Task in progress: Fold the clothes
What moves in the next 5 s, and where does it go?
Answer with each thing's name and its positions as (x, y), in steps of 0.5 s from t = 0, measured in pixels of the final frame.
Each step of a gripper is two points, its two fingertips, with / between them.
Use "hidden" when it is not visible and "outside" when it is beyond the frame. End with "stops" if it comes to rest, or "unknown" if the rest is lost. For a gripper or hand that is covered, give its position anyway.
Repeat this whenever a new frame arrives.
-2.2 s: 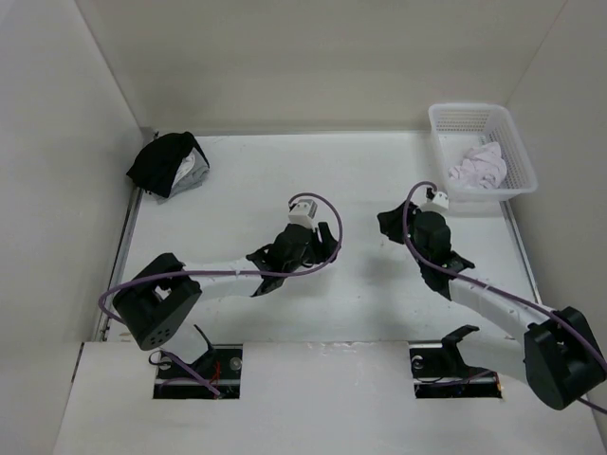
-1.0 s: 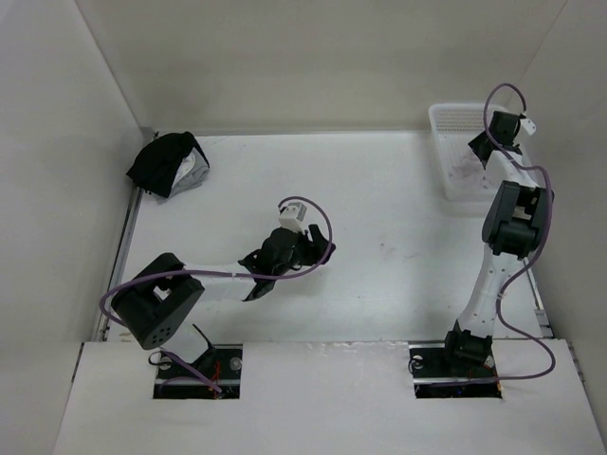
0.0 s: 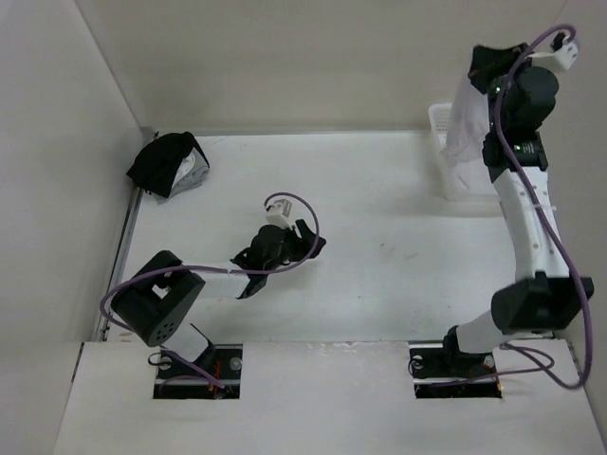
white tank top: (471, 137) (380, 205) (353, 234) (347, 250) (343, 245) (341, 241) (338, 235) (329, 221) (308, 206) (220, 239) (247, 252)
robot's left gripper: (309, 241)/(324, 240) (246, 223)/(260, 215) (276, 255)/(293, 250) (302, 237)/(322, 237) (317, 233)/(321, 233) (305, 236)/(308, 235) (302, 233)/(305, 232) (292, 218)/(294, 217) (225, 166)/(227, 166) (189, 113)/(192, 113) (264, 145)/(267, 144)
robot's right gripper: (481, 45)/(481, 45) (426, 88)/(426, 88) (393, 202)/(393, 202) (373, 233)/(375, 233) (339, 281)/(348, 281) (300, 276)/(312, 273) (295, 271)/(297, 271) (333, 243)/(333, 243) (414, 179)/(414, 179) (435, 129)/(435, 129) (294, 271)/(306, 263)

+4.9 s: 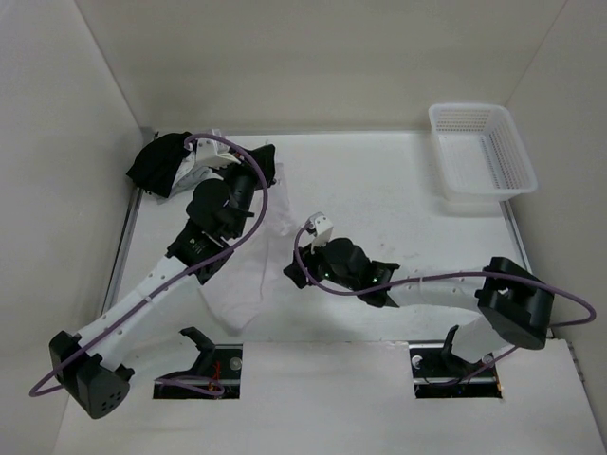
white tank top: (247, 252) (247, 250) (247, 251) (261, 246) (292, 233) (302, 224) (316, 218) (329, 225) (330, 226) (331, 224) (324, 230)
robot's left gripper: (268, 145)/(272, 144) (263, 145)/(266, 144) (261, 146)/(265, 145) (264, 151)/(267, 150) (223, 144)/(226, 143) (184, 131)/(186, 132) (277, 117)/(281, 116) (273, 162)/(283, 159) (274, 243)/(286, 240) (295, 233)/(300, 231) (283, 206)/(285, 205)
robot's right gripper: (284, 269)/(297, 261) (281, 234)/(296, 226) (270, 237)/(285, 228) (268, 221)/(268, 221) (339, 202)/(339, 202) (369, 176)/(369, 176) (374, 107)/(374, 107) (352, 184)/(353, 184) (357, 257)/(367, 260) (359, 245)/(360, 246) (375, 215)/(375, 215)

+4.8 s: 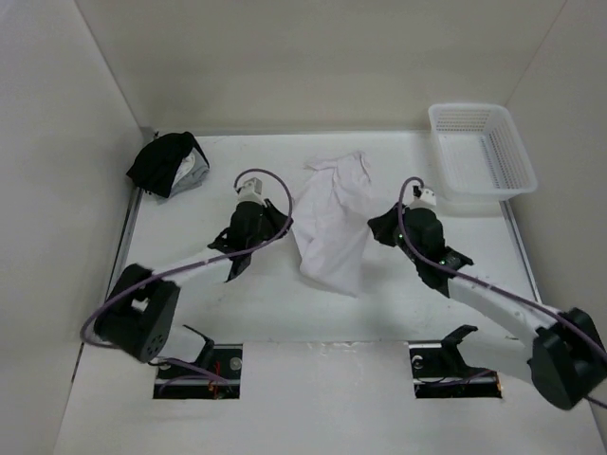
white tank top: (333, 221) (306, 248) (316, 259) stops
robot's left gripper: (289, 218)/(291, 217) (239, 197)/(241, 197) (259, 207)/(262, 206) (255, 187)/(264, 181) (241, 268)/(250, 263) (248, 274)/(257, 269) (252, 272)/(255, 271) (252, 258)/(255, 257) (260, 261)/(263, 260) (262, 259)/(264, 258) (259, 256)/(262, 255)
robot's right gripper: (369, 221)/(369, 221) (396, 223)/(396, 223) (376, 212)/(376, 212) (378, 192)/(381, 193) (371, 234)/(371, 234) (369, 249)/(369, 249) (369, 248)/(374, 249) (378, 275)/(384, 277) (376, 276)/(382, 279) (376, 276)/(378, 277) (375, 271)/(375, 271)

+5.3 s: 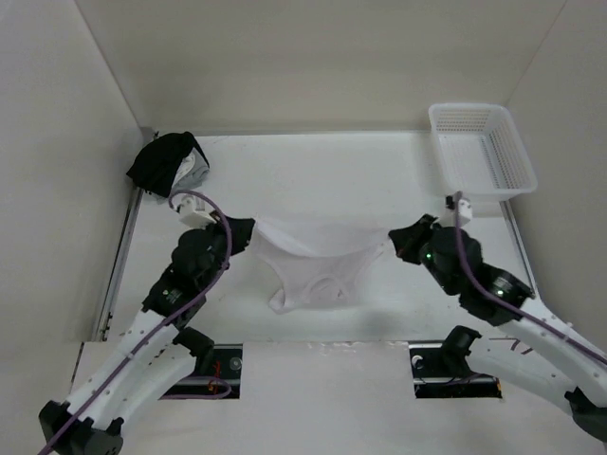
white tank top: (320, 259) (297, 222) (299, 192) (311, 166) (323, 139) (310, 196) (305, 245) (307, 229) (310, 196) stops
robot's left gripper: (250, 220)/(252, 219) (125, 157)/(126, 156) (176, 123)/(178, 121) (225, 83)/(227, 81) (201, 65)/(203, 63) (221, 238)/(223, 236) (220, 259)/(222, 257) (247, 163)/(250, 161) (236, 184)/(244, 177) (246, 230)/(252, 223) (246, 225)/(249, 222)
robot's right gripper: (391, 231)/(391, 231) (471, 156)/(471, 156) (423, 142)/(423, 142) (399, 66)/(399, 66) (426, 77)/(426, 77) (374, 273)/(374, 273) (368, 319)/(368, 319) (382, 182)/(382, 182) (369, 177)/(373, 179) (364, 231)/(365, 232) (365, 245)/(373, 249)

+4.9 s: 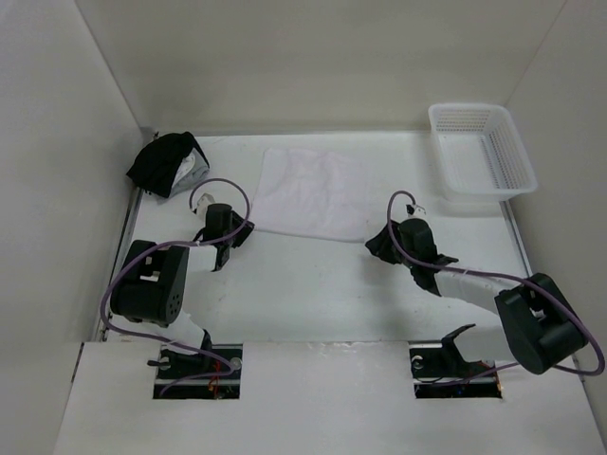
white tank top: (310, 194) (310, 194) (310, 194) (309, 201) (305, 235) (301, 278) (306, 253) (308, 250) (308, 262) (310, 266) (313, 266)
robot's left gripper: (247, 229)/(252, 224) (246, 224)/(248, 222) (246, 224)/(248, 222) (245, 223)/(247, 221) (214, 207)/(216, 206) (230, 210)/(233, 208) (241, 190)/(243, 188) (231, 232)/(233, 231) (230, 263)/(233, 261) (230, 265)/(234, 261) (261, 257)/(266, 254)
robot's right gripper: (367, 242)/(373, 245) (360, 238)/(368, 243) (361, 236)/(364, 239) (366, 235)/(366, 235) (396, 230)/(396, 230) (383, 222)/(383, 222) (374, 198)/(374, 198) (372, 252)/(372, 252) (372, 280)/(372, 280) (371, 274)/(382, 279) (367, 270)/(367, 270)

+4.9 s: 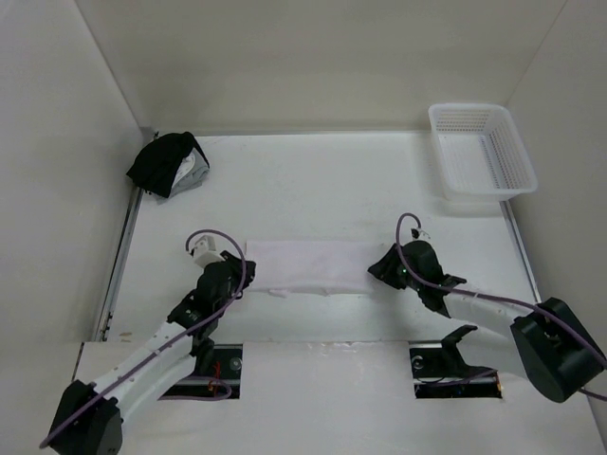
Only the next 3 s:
white tank top: (310, 266) (322, 266) (327, 263) (322, 262) stops
robot's left gripper: (247, 265)/(252, 262) (268, 257)/(273, 255) (277, 248)/(283, 246) (250, 237)/(255, 234) (283, 249)/(289, 247) (293, 256)/(299, 254) (265, 249)/(275, 244)
robot's right gripper: (369, 269)/(375, 272) (376, 260)/(376, 260) (361, 233)/(361, 233) (287, 257)/(294, 255) (325, 250)/(325, 250) (332, 275)/(332, 275) (340, 241)/(350, 242)

